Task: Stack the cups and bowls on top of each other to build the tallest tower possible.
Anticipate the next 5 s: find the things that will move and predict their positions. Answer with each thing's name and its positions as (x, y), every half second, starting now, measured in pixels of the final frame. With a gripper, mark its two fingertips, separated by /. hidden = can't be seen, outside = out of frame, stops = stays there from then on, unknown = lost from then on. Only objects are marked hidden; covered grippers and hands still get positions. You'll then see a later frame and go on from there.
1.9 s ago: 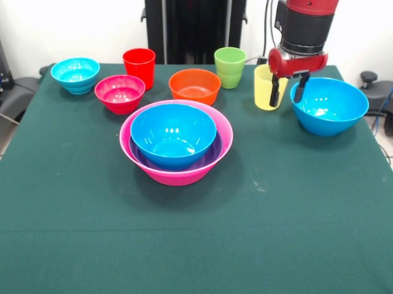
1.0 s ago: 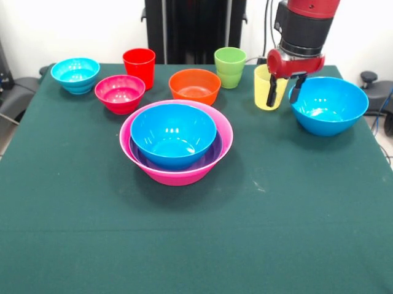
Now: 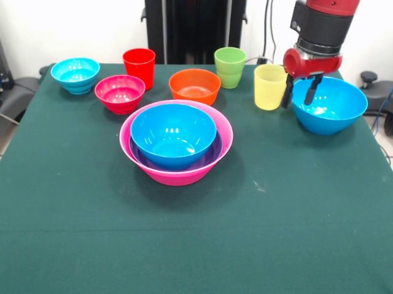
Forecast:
large blue bowl: (329, 105) (321, 103) (313, 103) (324, 108) (343, 113) (337, 112) stops
gripper: (308, 105)/(292, 107) (295, 112)/(278, 114) (273, 120)/(257, 122) (274, 109)/(258, 110) (278, 95)/(261, 95) (283, 94)/(265, 95) (285, 89)/(267, 90) (291, 87)/(274, 87) (307, 87)/(290, 89) (340, 100)/(319, 103) (339, 80)/(314, 87)

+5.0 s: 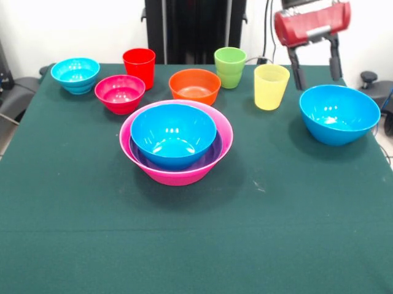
gripper: (336, 76)/(310, 84) (341, 58)/(317, 67) outside/(377, 52) (384, 44)/(366, 54) (336, 56)/(315, 65) (331, 62)/(311, 70) (352, 64)/(336, 73) (335, 70)/(317, 79) (308, 75)/(290, 83) (316, 77)/(299, 85) (318, 79)/(302, 87)

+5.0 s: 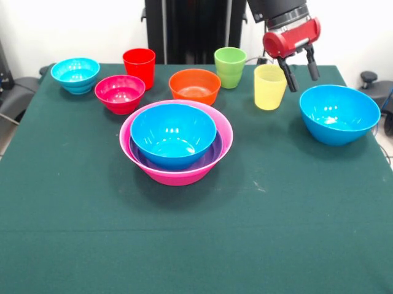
gripper: (318, 79)/(302, 87) (308, 80)/(292, 88) (305, 81)/(290, 89) (304, 84)/(291, 92) (300, 89)/(287, 96) (286, 91)/(273, 98) (288, 100)/(271, 105) (291, 104)/(272, 107) (292, 100)/(271, 103) (284, 81)/(261, 82) (306, 78)/(283, 81)

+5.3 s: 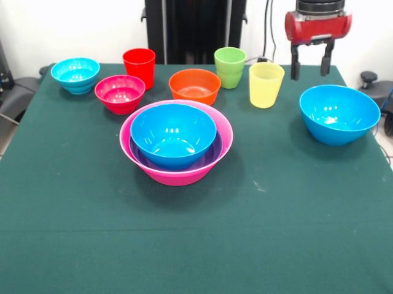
gripper: (321, 76)/(300, 79) (321, 79)/(300, 82) (310, 95)/(289, 98) (300, 100)/(279, 103) (299, 101)/(279, 103) (308, 98)/(290, 101) (299, 100)/(281, 102) (296, 101)/(278, 103) (304, 101)/(286, 102) (317, 104)/(299, 105) (323, 111)/(306, 112)

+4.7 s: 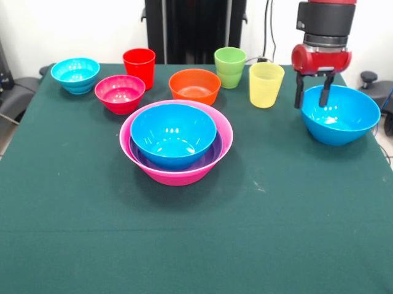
large blue bowl: (339, 114) (338, 114) (323, 105) (324, 104) (325, 106) (326, 111) (326, 112) (328, 114) (339, 81) (336, 52) (273, 47)
gripper: (323, 106)/(305, 107) (308, 119)/(291, 120) (298, 121)/(282, 121) (299, 123)/(283, 123) (298, 123)/(286, 124) (299, 122)/(294, 122) (299, 122)/(294, 122) (301, 115)/(301, 115) (300, 76)/(300, 76) (294, 44)/(294, 44) (232, 39)/(232, 39)

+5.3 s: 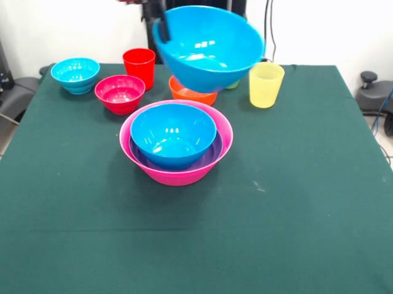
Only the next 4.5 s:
large blue bowl: (208, 48) (208, 51) (224, 50) (222, 53) (214, 57) (210, 59) (206, 66) (197, 73) (198, 80) (199, 91)
gripper: (164, 42)/(164, 42) (160, 48)/(160, 48) (186, 50)/(186, 50) (184, 55)/(184, 55) (173, 60)/(173, 60) (174, 62)/(174, 62) (170, 70)/(170, 70) (161, 80)/(161, 80) (165, 85)/(165, 85) (164, 98)/(164, 98)

